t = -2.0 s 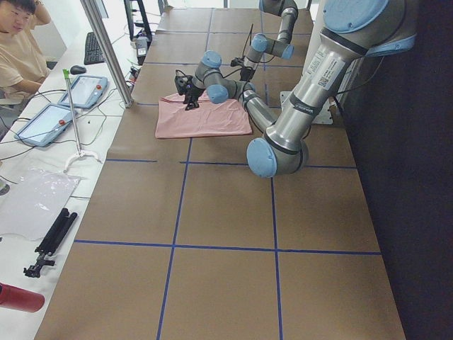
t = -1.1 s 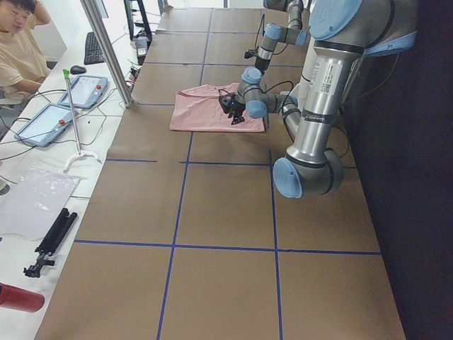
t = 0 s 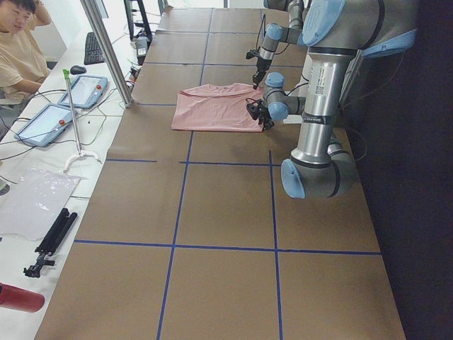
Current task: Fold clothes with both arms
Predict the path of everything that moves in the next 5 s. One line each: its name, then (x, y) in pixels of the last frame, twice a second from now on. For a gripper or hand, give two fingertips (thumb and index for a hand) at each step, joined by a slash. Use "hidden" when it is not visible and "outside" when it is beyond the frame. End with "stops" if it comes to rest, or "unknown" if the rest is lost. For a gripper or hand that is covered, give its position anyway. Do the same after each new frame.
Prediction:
pink cloth: (217, 109) (217, 109) (218, 108) (222, 105) (226, 102) (221, 104) (216, 107) (212, 109) stops
human hand on the left: (41, 85)/(44, 89) (41, 85)/(44, 89) (41, 85)/(44, 89) (41, 85)/(44, 89) (41, 85)/(44, 89) (41, 85)/(44, 89) (41, 85)/(44, 89) (41, 85)/(44, 89) (41, 85)/(44, 89) (43, 73)/(47, 77) (38, 57)/(39, 58)
human hand on the right: (35, 6)/(30, 1) (35, 6)/(31, 1) (36, 8)/(33, 5) (39, 18)/(38, 19) (41, 27)/(44, 33) (45, 37)/(47, 45) (48, 48)/(50, 57) (51, 57)/(53, 67) stops
robot's left gripper: (264, 131)/(260, 125) (267, 133)/(264, 128) (267, 130)/(266, 129) (268, 121)/(267, 121) (266, 93)/(266, 93) (231, 91)/(231, 90) (212, 102)/(212, 102) (203, 111)/(203, 111) (179, 130)/(178, 125) (181, 132)/(180, 115) (170, 163)/(177, 145)
robot's right gripper: (255, 89)/(255, 89) (255, 89)/(255, 89) (255, 89)/(255, 89) (256, 88)/(256, 87) (254, 70)/(255, 70) (222, 73)/(223, 73) (206, 77)/(206, 77) (201, 82)/(202, 82) (180, 85)/(187, 84) (175, 69)/(184, 65) (179, 26)/(183, 21)

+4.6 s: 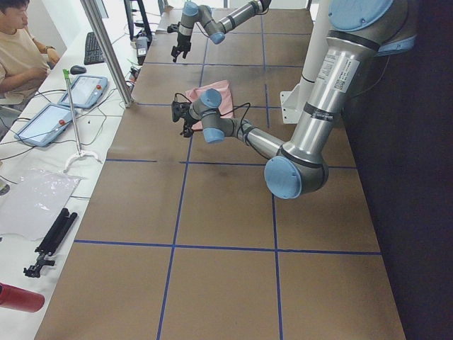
human hand on the left: (44, 70)/(48, 74) (36, 54)/(38, 55) (29, 38)/(28, 35) (35, 41)/(35, 39) (46, 51)/(49, 53) (52, 57)/(56, 60) (51, 57)/(56, 60) (51, 57)/(56, 60) (53, 60)/(58, 63) (54, 64)/(60, 67) (56, 67)/(62, 71)
human hand on the right: (52, 57)/(52, 66) (55, 58)/(54, 66) (58, 59)/(56, 66) (49, 45)/(47, 47) (36, 25)/(33, 21) (32, 22)/(30, 17) (40, 39)/(41, 41) (47, 55)/(50, 62) (50, 57)/(54, 62) (53, 59)/(58, 62) (55, 61)/(61, 62)
robot's left gripper: (181, 134)/(180, 117) (167, 170)/(175, 151) (168, 212)/(183, 192) (210, 219)/(218, 196) (220, 226)/(226, 202) (223, 228)/(228, 204) (222, 230)/(226, 206) (225, 240)/(228, 215) (219, 232)/(224, 208) (214, 226)/(220, 202) (206, 219)/(213, 197)
robot's right gripper: (175, 64)/(184, 60) (180, 20)/(184, 15) outside (223, 1)/outside (227, 4)/outside (228, 6)/(225, 1) (229, 6)/(226, 2) (230, 7)/(227, 3) (229, 10)/(225, 5) (226, 11)/(221, 7) (226, 11)/(221, 7)

